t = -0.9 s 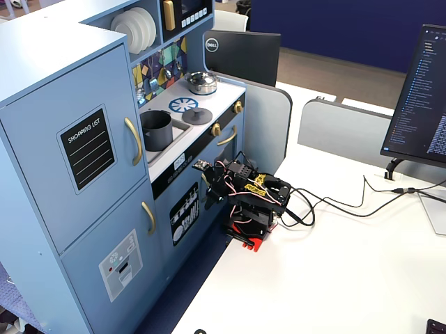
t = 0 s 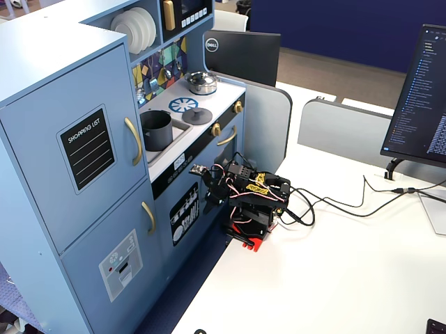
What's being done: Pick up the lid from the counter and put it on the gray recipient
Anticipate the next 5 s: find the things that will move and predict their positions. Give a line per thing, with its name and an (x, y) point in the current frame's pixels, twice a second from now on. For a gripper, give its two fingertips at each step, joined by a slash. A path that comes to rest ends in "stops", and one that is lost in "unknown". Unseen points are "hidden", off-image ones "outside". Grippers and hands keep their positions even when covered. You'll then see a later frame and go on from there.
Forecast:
gray pot lid: (197, 116) (197, 116) (197, 116) (197, 116) (197, 116) (197, 116) (197, 116) (198, 114) (179, 101) (159, 110) (155, 117)
black robot gripper: (203, 214)/(206, 212) (202, 174)/(204, 173) (201, 124)/(205, 123) (193, 113)/(200, 112) (188, 112)/(199, 110) (187, 115)/(200, 111) (192, 115)/(199, 112) (194, 112)/(199, 109) (175, 100)/(181, 96) (154, 107)/(160, 104) (150, 115)/(155, 111)

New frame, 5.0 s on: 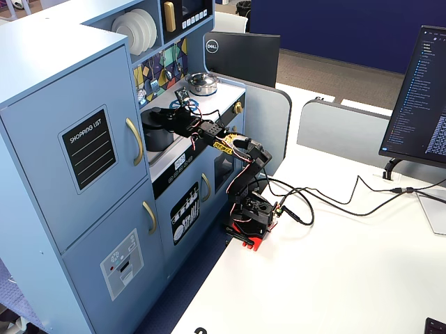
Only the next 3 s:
black robot gripper: (150, 115)/(155, 111) (148, 118)/(156, 114) (158, 126)/(166, 119) (167, 133)/(176, 125) (178, 148)/(187, 139) (192, 172)/(197, 167) (205, 197)/(208, 195)

